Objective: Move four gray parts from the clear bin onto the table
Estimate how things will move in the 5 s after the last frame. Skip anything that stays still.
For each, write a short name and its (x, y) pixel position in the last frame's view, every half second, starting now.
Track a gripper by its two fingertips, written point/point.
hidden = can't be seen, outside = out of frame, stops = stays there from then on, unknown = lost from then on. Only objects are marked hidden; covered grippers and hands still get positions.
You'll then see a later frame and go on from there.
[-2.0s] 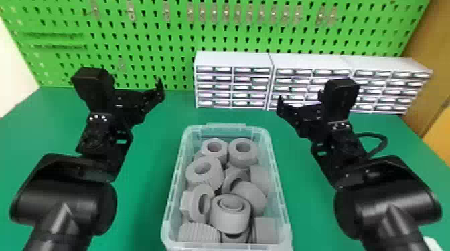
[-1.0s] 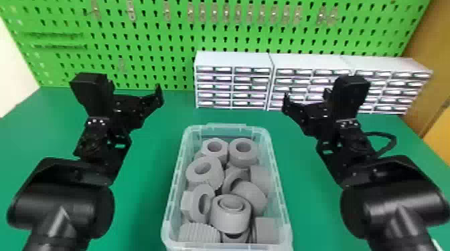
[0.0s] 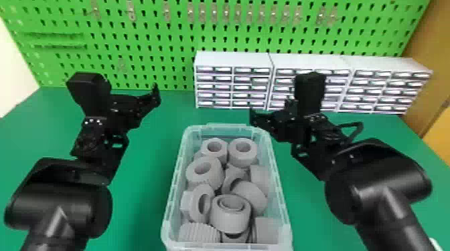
robot's left gripper: (115, 81)/(158, 85) (115, 83)/(158, 86) (112, 84)/(155, 87) (108, 83)/(151, 86) (101, 76)/(144, 77) (101, 75)/(145, 75) (98, 81)/(142, 81) (101, 84)/(145, 85) (103, 83)/(147, 84) (105, 82)/(148, 83) (107, 81)/(150, 83)
robot's right gripper: (253, 107)/(285, 100) (230, 119)/(261, 108) (222, 138)/(253, 125) (229, 152)/(260, 137) (235, 164)/(264, 145) (235, 176)/(262, 154) (241, 180)/(268, 159) (246, 188)/(272, 165) (245, 187)/(271, 165) (245, 187)/(271, 164) (238, 189)/(261, 164)

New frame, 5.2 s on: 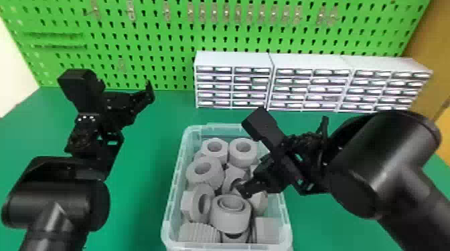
robot's left gripper: (109, 80)/(152, 82) (111, 80)/(154, 82) (111, 78)/(153, 78) (116, 78)/(158, 79) (120, 78)/(161, 79) (120, 78)/(161, 80) (120, 79)/(161, 81) (120, 80)/(161, 82) stops
robot's right gripper: (238, 186)/(260, 162) (237, 185)/(259, 160) (230, 178)/(253, 154) (223, 173)/(244, 149) (213, 168)/(233, 143) (210, 165)/(229, 141) (206, 167)/(226, 144) (204, 168)/(223, 144) (205, 170)/(225, 147) (204, 169)/(225, 147) (201, 169)/(225, 148)

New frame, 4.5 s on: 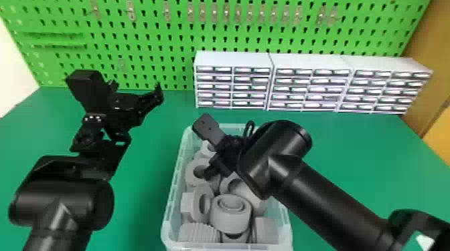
gray ribbed ring: (203, 175) (203, 176) (202, 176) (202, 176) (203, 176) (204, 176) (205, 175) (206, 175) (205, 174) (204, 163) (202, 146)
robot's right gripper: (204, 169)/(225, 147) (201, 169)/(225, 148) (202, 174)/(227, 154) (207, 163)/(233, 144) (203, 170)/(227, 150) (209, 173)/(233, 154) (209, 176)/(233, 157) (212, 171)/(224, 161) (209, 165)/(216, 158) (207, 159)/(214, 153) (203, 140)/(211, 134)

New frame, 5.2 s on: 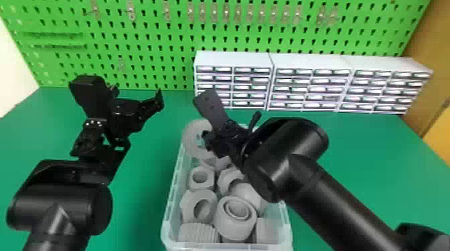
gray ribbed ring: (201, 139) (228, 124) (268, 123) (308, 141) (328, 167) (329, 188) (328, 198) (329, 203) (328, 205) (327, 207) (326, 208)
robot's right gripper: (207, 130)/(215, 125) (234, 115)/(243, 111) (277, 113)/(287, 109) (317, 134)/(328, 131) (339, 162)/(350, 161) (340, 187)/(351, 187) (333, 197)/(343, 197) (336, 204)/(346, 204) (335, 207)/(345, 207) (334, 206)/(346, 206) (331, 202)/(348, 202)

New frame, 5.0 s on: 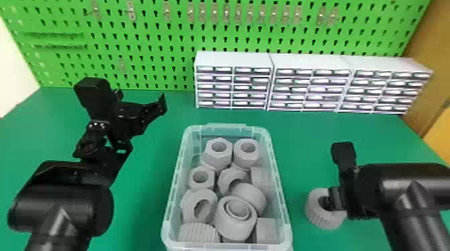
robot's left gripper: (126, 91)/(165, 95) (126, 91)/(165, 95) (126, 91)/(165, 95) (129, 92)/(167, 96) (129, 94)/(168, 98) (131, 95)/(169, 99) (131, 95)/(169, 99) stops
robot's right gripper: (331, 202)/(348, 202) (327, 175)/(351, 172) (307, 148)/(330, 143) (272, 148)/(293, 139) (244, 154)/(263, 142) (239, 162)/(257, 151) (241, 163)/(258, 152) (238, 164)/(256, 152) (228, 165)/(244, 153) (222, 158)/(238, 146) (213, 162)/(228, 149)

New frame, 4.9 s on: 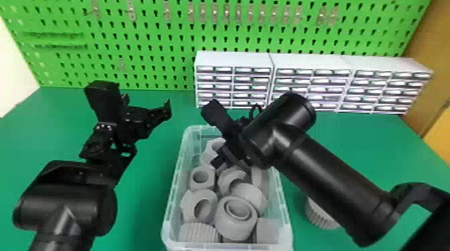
robot's right gripper: (215, 161)/(229, 147) (213, 158)/(227, 144) (208, 160)/(222, 146) (210, 160)/(223, 147) (210, 161)/(223, 148) (207, 158)/(220, 144) (202, 155)/(215, 141) (201, 157)/(214, 143) (204, 164)/(217, 151) (204, 165)/(216, 152) (207, 154)/(211, 150)

